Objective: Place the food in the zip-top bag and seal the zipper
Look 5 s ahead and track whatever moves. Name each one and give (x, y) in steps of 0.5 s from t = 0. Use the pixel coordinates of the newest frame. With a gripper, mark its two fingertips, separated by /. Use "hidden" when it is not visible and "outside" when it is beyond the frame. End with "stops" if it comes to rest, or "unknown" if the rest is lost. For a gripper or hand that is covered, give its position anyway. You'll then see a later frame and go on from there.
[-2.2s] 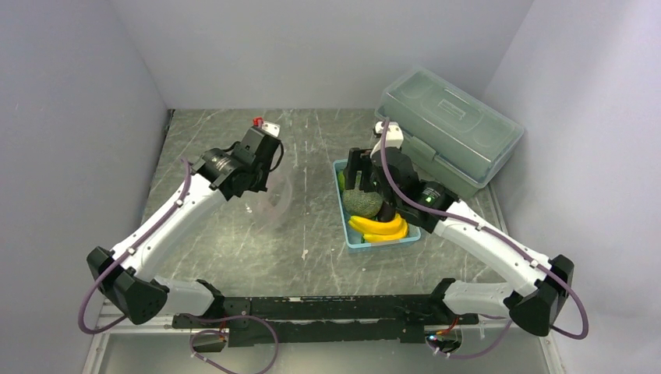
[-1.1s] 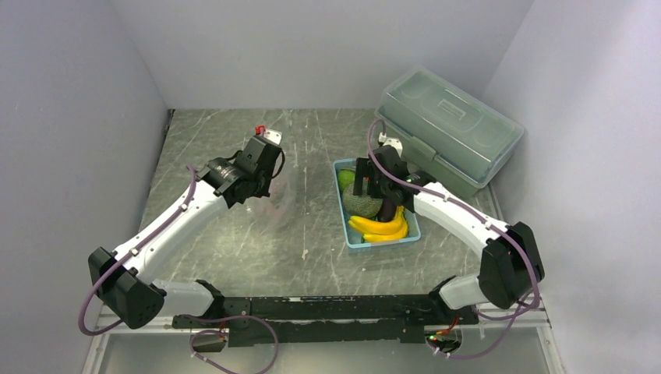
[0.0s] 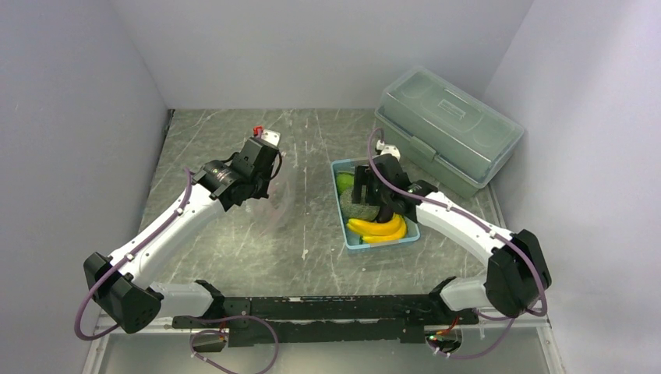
green netted melon: (358, 201) (358, 201) (358, 200) (358, 200) (358, 200) (358, 200) (358, 200) (362, 197) (366, 191) (361, 186) (341, 185)
robot's right gripper: (353, 195)/(378, 196) (361, 218)/(380, 219) (365, 219)/(384, 220) (361, 181)/(380, 183) (365, 172)/(381, 175) (363, 173)/(377, 177) (362, 177)/(367, 179) (364, 173)/(364, 174) (369, 163)/(369, 163) (363, 157)/(363, 157) (341, 153)/(342, 153)

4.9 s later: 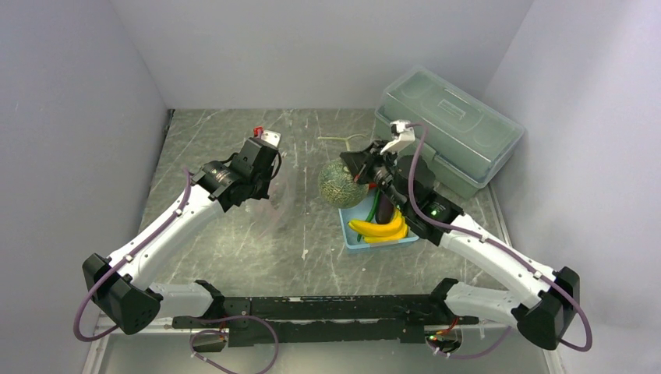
clear zip-top bag: (271, 197) (274, 198) (278, 200) (282, 202) (283, 203) (281, 204) (285, 205) (288, 206) (285, 199) (285, 181) (276, 167)
green netted melon: (343, 185) (334, 187) (326, 192) (320, 196) (317, 196) (316, 198) (317, 200) (319, 202) (320, 211) (320, 208) (323, 196)
robot's left gripper: (259, 187)/(259, 187) (267, 190)/(267, 190) (283, 190)/(283, 190) (292, 191)/(292, 191) (289, 195)/(289, 195) (292, 193)/(292, 193) (298, 195)/(298, 195) (301, 196)/(301, 196) (305, 189)/(305, 189) (314, 191)/(314, 191) (316, 188)/(316, 188)
robot's right gripper: (344, 153)/(344, 153) (337, 157)/(338, 157) (335, 162)/(335, 162) (325, 165)/(325, 165) (323, 162)/(324, 162) (324, 163)/(325, 163) (326, 164)/(326, 164) (330, 166)/(330, 166) (328, 177)/(328, 177) (325, 178)/(325, 178) (332, 164)/(333, 164)

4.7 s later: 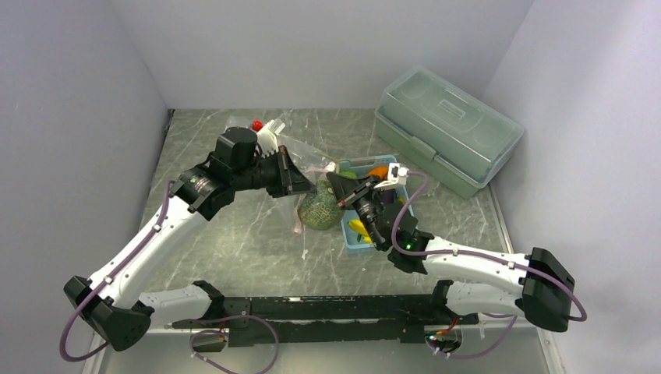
clear zip-top bag: (285, 172) (268, 162) (275, 197) (280, 213) (273, 191) (257, 195) (252, 202) (254, 203) (257, 202) stops
green netted melon: (320, 207) (325, 186) (328, 181) (348, 181) (369, 179) (369, 186) (362, 198) stops
robot's left gripper: (315, 188)/(315, 188) (315, 189)/(315, 189) (310, 190)/(310, 190) (300, 191)/(300, 191) (277, 175)/(277, 175) (266, 176)/(266, 176) (272, 189)/(272, 189) stops
robot's right gripper: (330, 172)/(331, 172) (332, 160)/(333, 160) (340, 157)/(341, 157) (362, 156)/(362, 156) (382, 148)/(382, 148) (368, 156)/(369, 157) (363, 165)/(373, 166) (367, 162)/(384, 160) (371, 194)/(388, 189) (365, 223)/(379, 218) (359, 228)/(373, 221)

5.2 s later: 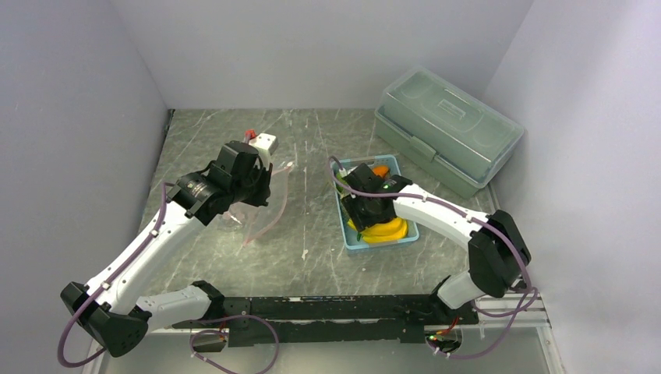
clear zip-top bag: (259, 202) (259, 202) (259, 202) (260, 203) (262, 204) (265, 203) (273, 196) (287, 185) (296, 181) (302, 179) (312, 180)
green netted melon: (362, 198) (372, 201) (379, 202) stops
yellow banana bunch: (380, 227) (386, 234) (390, 235) (383, 221) (362, 202) (344, 183) (335, 168) (326, 158) (316, 161) (321, 165) (335, 162)
light blue basket: (375, 202) (383, 208) (388, 211) stops
small green fruit: (347, 181) (368, 180) (380, 180) hidden hidden hidden hidden hidden hidden hidden hidden
orange-red fruit: (375, 176) (396, 185) (409, 190) hidden hidden hidden hidden hidden (409, 190) stops
robot's left gripper: (269, 193)/(269, 193) (269, 193)/(269, 193) (269, 193)/(269, 193) (271, 193)/(271, 193) (272, 194)/(272, 194) (277, 191)/(277, 191) (283, 181)/(283, 181) (288, 169)/(288, 169) (288, 163)/(288, 163) (289, 162)/(289, 162) (293, 167)/(293, 167)
robot's right gripper: (359, 228)/(373, 220) (364, 225)/(367, 223) (367, 219)/(371, 217) (366, 206)/(371, 203) (352, 190)/(357, 188) (351, 173)/(355, 171) (353, 159)/(354, 158) (350, 148)/(349, 148) (337, 148)/(335, 149) (342, 157)/(341, 159) (359, 154)/(359, 155)

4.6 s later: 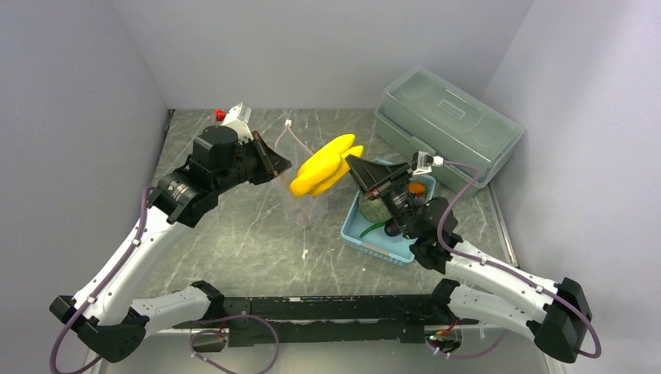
clear zip-top bag: (304, 179) (315, 181) (312, 182) (310, 177) (308, 171) (307, 174) (302, 183) (300, 188) (286, 195) (289, 199) (298, 202)
yellow banana bunch: (324, 166) (340, 160) (338, 160) (320, 167) (304, 170) (304, 179) (300, 194) (301, 196) (283, 205) (293, 215) (298, 217)
robot's left gripper: (290, 163)/(290, 163) (295, 170)/(295, 170) (282, 178)/(282, 178) (284, 174)/(284, 174) (285, 167)/(285, 167) (279, 173)/(279, 173) (274, 176)/(274, 176) (276, 172)/(276, 172) (279, 174)/(279, 174) (283, 175)/(283, 175) (287, 175)/(287, 175)
robot's right gripper: (348, 157)/(347, 158) (359, 154)/(360, 155) (352, 154)/(355, 155) (325, 160)/(330, 159) (303, 164)/(308, 162) (291, 181)/(295, 176) (289, 205)/(292, 198) (293, 211)/(295, 204) (293, 209)/(302, 187) (313, 190)/(326, 169) (339, 169)/(357, 158)

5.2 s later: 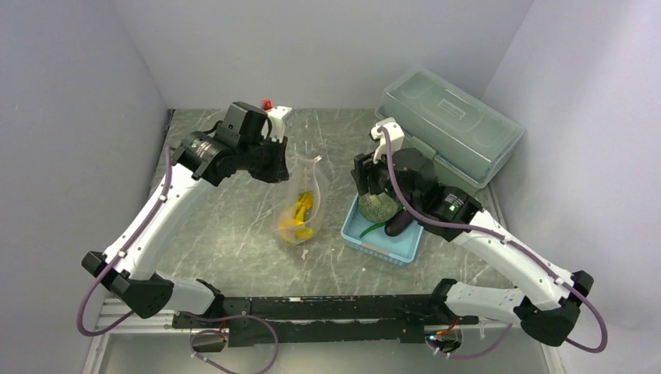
clear zip-top bag: (302, 202) (303, 209) (302, 209) (301, 209) (301, 209) (298, 203) (285, 193) (265, 191) (274, 193) (283, 196) (287, 197)
yellow banana bunch: (299, 217) (299, 222) (299, 222) (299, 222) (299, 222) (297, 220) (283, 210) (252, 209) (263, 210) (274, 211) (280, 212)
robot's left gripper: (288, 177)/(288, 177) (293, 186)/(293, 186) (292, 186)/(292, 186) (292, 185)/(292, 185) (291, 184)/(291, 184) (285, 184)/(285, 184) (251, 164)/(251, 164) (251, 178)/(251, 178) (266, 183)/(266, 183) stops
robot's right gripper: (353, 170)/(372, 161) (354, 185)/(373, 179) (347, 188)/(362, 182) (317, 196)/(332, 188) (309, 204)/(327, 195) (329, 199)/(330, 199) (305, 178)/(305, 178) (304, 182)/(304, 182) (321, 190)/(321, 190) (317, 189)/(323, 187) (312, 177)/(327, 173)

